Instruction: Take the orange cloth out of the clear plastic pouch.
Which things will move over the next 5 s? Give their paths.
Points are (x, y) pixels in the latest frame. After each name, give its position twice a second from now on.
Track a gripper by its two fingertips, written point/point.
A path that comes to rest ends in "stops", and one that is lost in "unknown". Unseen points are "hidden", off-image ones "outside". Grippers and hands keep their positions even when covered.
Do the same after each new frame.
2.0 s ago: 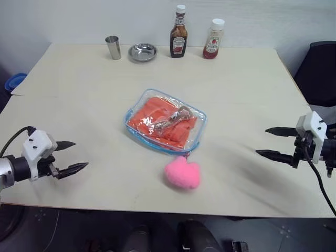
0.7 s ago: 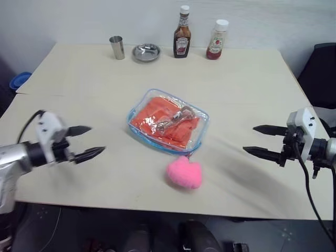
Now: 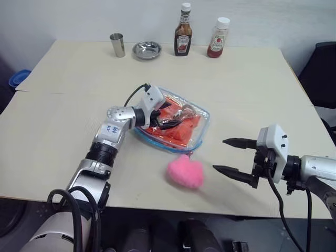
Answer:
clear plastic pouch with blue trim: (167, 121) (167, 121) (167, 121) (167, 121) (167, 121) (167, 121) (168, 121) (168, 121) (169, 125) (170, 128) (172, 129)
folded orange cloth: (164, 122) (164, 122) (164, 122) (164, 122) (164, 122) (164, 122) (164, 122) (165, 122) (167, 125) (168, 128) (170, 130)
pink plush keychain: (184, 172) (184, 172) (184, 172) (184, 172) (184, 172) (184, 172) (184, 172) (186, 172) (195, 171) (203, 171) (205, 172)
coiled cable in clear wrapper: (176, 118) (133, 123) (90, 129) (54, 139) (54, 146) (56, 146) hidden hidden hidden (57, 146) hidden
left gripper: (172, 104)/(182, 121) (133, 116)/(140, 127) (94, 127)/(97, 134) (58, 141)/(58, 144) (49, 136)/(68, 145) (113, 115)/(116, 137) (132, 117)/(131, 134) (135, 126)/(134, 133) (140, 133)/(141, 146) (144, 139)/(148, 158) (153, 134)/(153, 156)
right gripper: (222, 141)/(213, 166) (213, 136)/(205, 161) (204, 131)/(198, 157) (193, 125)/(189, 152) (192, 127)/(189, 154) (197, 130)/(192, 155) (202, 133)/(195, 158) (204, 134)/(197, 158) (211, 140)/(203, 163) (217, 145)/(209, 168) (221, 153)/(215, 174)

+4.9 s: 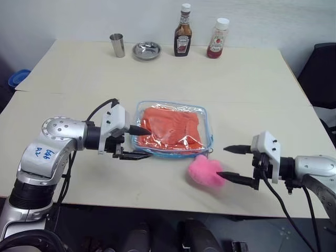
pink plush keychain: (206, 172) (200, 174) (192, 174) (189, 173) (193, 173) (197, 173) (199, 173) (200, 173) (201, 173) (202, 171) (187, 170)
left gripper: (152, 133)/(152, 155) (156, 137)/(157, 159) (161, 141)/(161, 163) (169, 150)/(167, 170) (175, 157)/(172, 172) (181, 165)/(177, 175) (182, 167)/(180, 171) (182, 161)/(179, 168) (191, 168)/(183, 180) (191, 170)/(188, 175) (173, 166)/(172, 169)
right gripper: (223, 149)/(216, 173) (214, 171)/(210, 181) (204, 179)/(200, 186) (200, 175)/(195, 189) (202, 160)/(200, 173) (205, 144)/(205, 158) (204, 139)/(206, 152) (202, 140)/(204, 149) (202, 140)/(204, 149) (202, 143)/(203, 146) (202, 143)/(203, 145)

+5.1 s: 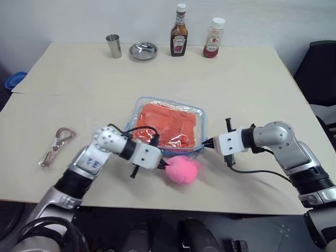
clear plastic pouch with blue trim: (167, 127) (169, 122) (170, 122) (173, 125) (173, 127) (172, 130) (177, 131) (171, 131) (176, 131) (175, 130) (180, 129)
folded orange cloth: (165, 126) (166, 122) (167, 123) (171, 125) (170, 128) (169, 130) (174, 131) (167, 131) (172, 131) (172, 131) (177, 129)
pink plush keychain: (183, 170) (170, 159) (147, 159) (111, 143) (113, 146) (114, 150) (121, 138) (116, 135) (121, 134) (121, 134) (130, 140)
left gripper: (169, 165)/(167, 169) (153, 155)/(152, 159) (130, 156)/(129, 161) (93, 144)/(94, 148) (95, 145)/(98, 152) (97, 146)/(102, 156) (90, 95)/(104, 110) (152, 133)/(148, 161) (150, 134)/(144, 160) (150, 140)/(148, 150) (157, 136)/(157, 139)
right gripper: (202, 143)/(203, 145) (202, 141)/(203, 143) (204, 141)/(205, 143) (209, 142)/(211, 144) (209, 140)/(211, 147) (208, 138)/(211, 151) (213, 125)/(211, 150) (217, 124)/(212, 152) (218, 144)/(215, 173) (219, 144)/(215, 173) (209, 145)/(205, 166)

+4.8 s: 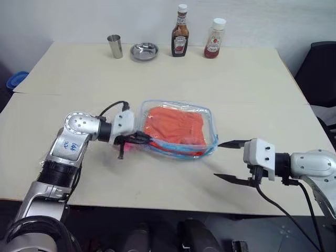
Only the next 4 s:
clear plastic pouch with blue trim: (178, 130) (183, 128) (182, 128) (182, 128) (183, 128) (186, 128) (189, 127) (178, 123) (171, 124)
folded orange cloth: (175, 131) (180, 128) (180, 128) (179, 129) (181, 130) (186, 131) (191, 132) (219, 145) (262, 144)
pink plush keychain: (125, 137) (138, 144) (139, 145) (140, 146) (142, 146) (146, 144) (149, 141) (142, 143) (133, 149)
left gripper: (152, 138)/(152, 141) (164, 133)/(165, 135) (165, 135)/(166, 138) (166, 137)/(167, 140) (168, 136)/(169, 138) (173, 130)/(174, 132) (179, 125)/(180, 127) (167, 129)/(168, 132) (156, 145)/(156, 147)
right gripper: (217, 145)/(213, 174) (197, 144)/(194, 155) (193, 143)/(188, 153) (190, 143)/(183, 151) (188, 146)/(184, 150) (187, 146)/(185, 150) (187, 146)/(186, 149) (217, 159)/(217, 162) (264, 155)/(265, 157)

